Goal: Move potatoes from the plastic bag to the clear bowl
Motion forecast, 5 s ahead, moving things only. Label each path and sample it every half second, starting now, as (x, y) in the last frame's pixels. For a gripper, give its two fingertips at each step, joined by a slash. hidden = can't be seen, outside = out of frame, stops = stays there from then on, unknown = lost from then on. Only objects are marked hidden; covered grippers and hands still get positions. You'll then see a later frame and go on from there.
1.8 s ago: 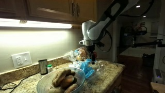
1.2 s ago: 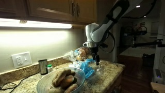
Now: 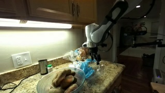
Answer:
gripper: (93, 60)/(98, 64) (92, 62)/(98, 65) (90, 61)/(96, 65) (89, 62)/(95, 65) (88, 62)/(94, 66) (87, 63)/(93, 66) (87, 63)/(93, 66) (87, 62)/(93, 66) (86, 63)/(92, 66) (85, 63)/(91, 66) (84, 62)/(90, 65)

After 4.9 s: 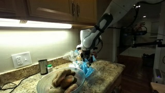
gripper: (84, 62)/(90, 65) (84, 62)/(90, 65) (85, 62)/(91, 66) (86, 63)/(92, 66) (87, 63)/(92, 66) (87, 63)/(93, 66) (87, 65)/(93, 68) (87, 65)/(92, 68) stops

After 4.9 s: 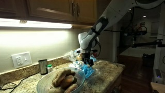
small brown potato: hidden hidden hidden hidden hidden hidden (88, 66) (87, 62) (85, 61) (83, 59) (81, 58)
gripper: (86, 66)/(91, 69) (86, 66)/(91, 69) (85, 67)/(90, 70) (86, 67)/(89, 69) (86, 67)/(89, 69) (85, 65)/(88, 67) (85, 63)/(88, 65) (86, 60)/(89, 62) (84, 57)/(87, 59) (83, 55)/(86, 57) (80, 56)/(83, 58)

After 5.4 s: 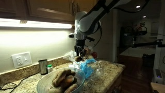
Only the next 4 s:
small brown potato: (78, 59) (75, 63) (74, 66) (73, 68) (72, 69) (72, 71) (73, 72) (75, 72) (75, 72)
gripper: (78, 57)/(81, 60) (74, 61)/(78, 63) (73, 63)/(78, 66) (71, 67)/(76, 69) (71, 67)/(76, 69) (70, 69)/(75, 71) (68, 70)/(76, 72) (68, 68)/(77, 70) (72, 65)/(80, 68)

